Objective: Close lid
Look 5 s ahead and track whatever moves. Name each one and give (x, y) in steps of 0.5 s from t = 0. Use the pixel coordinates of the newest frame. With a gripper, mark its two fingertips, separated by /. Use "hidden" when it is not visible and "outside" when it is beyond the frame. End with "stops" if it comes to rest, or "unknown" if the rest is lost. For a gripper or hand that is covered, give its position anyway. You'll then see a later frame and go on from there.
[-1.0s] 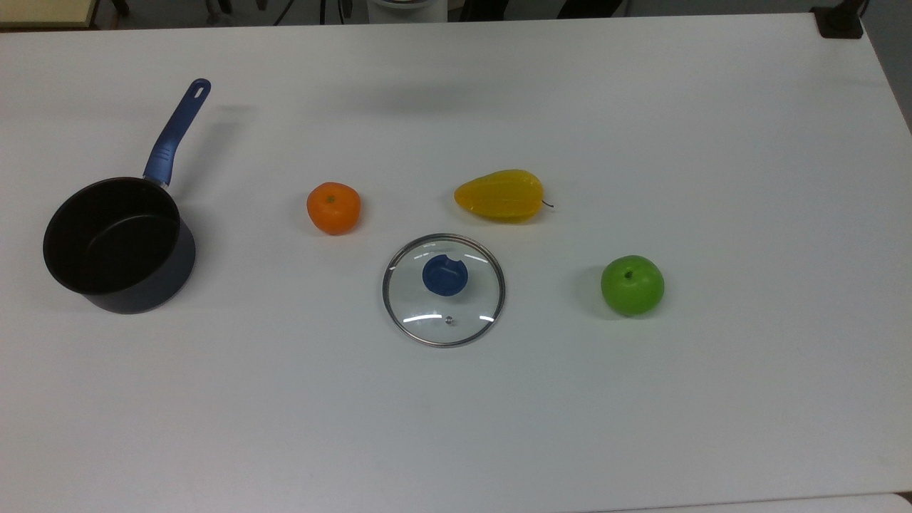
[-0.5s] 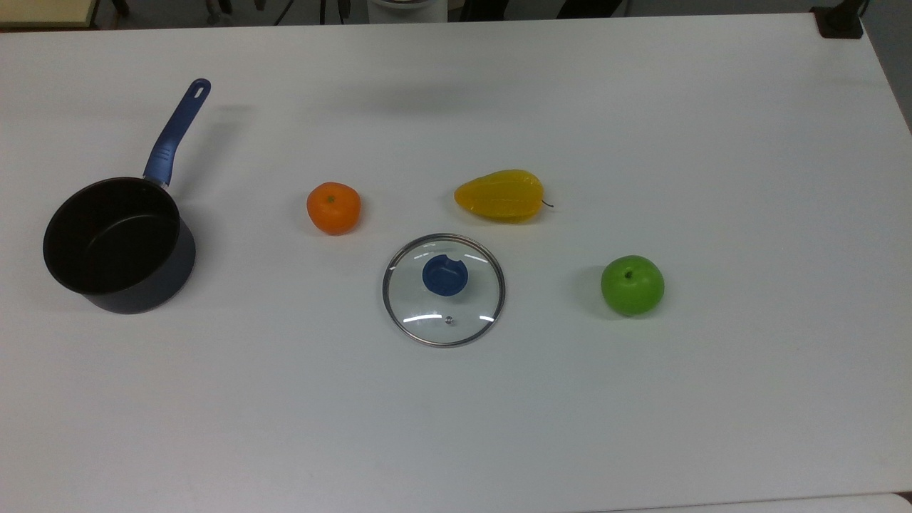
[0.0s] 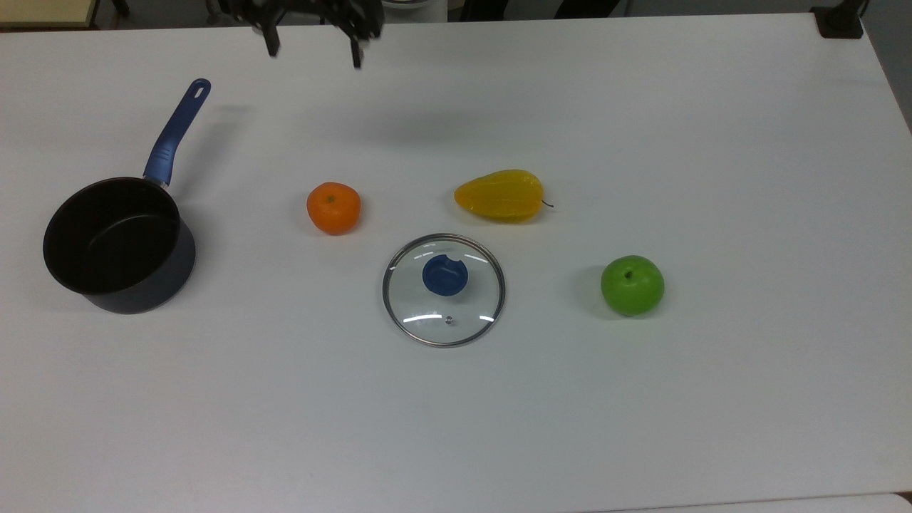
glass lid with blue knob: (443, 289) (443, 289) (443, 289) (442, 289) (437, 289) (430, 288) (352, 263) (216, 232) (119, 209) (97, 215) (103, 225)
black two-finger gripper: (274, 56)/(358, 67) (362, 177)/(436, 195) (395, 239)/(463, 259) (411, 262)/(471, 282) (414, 269)/(463, 286) (406, 267)/(455, 284) (327, 237)/(377, 259) (188, 197)/(237, 224) (89, 172)/(133, 193) (67, 183)/(104, 204) (72, 192)/(107, 212)

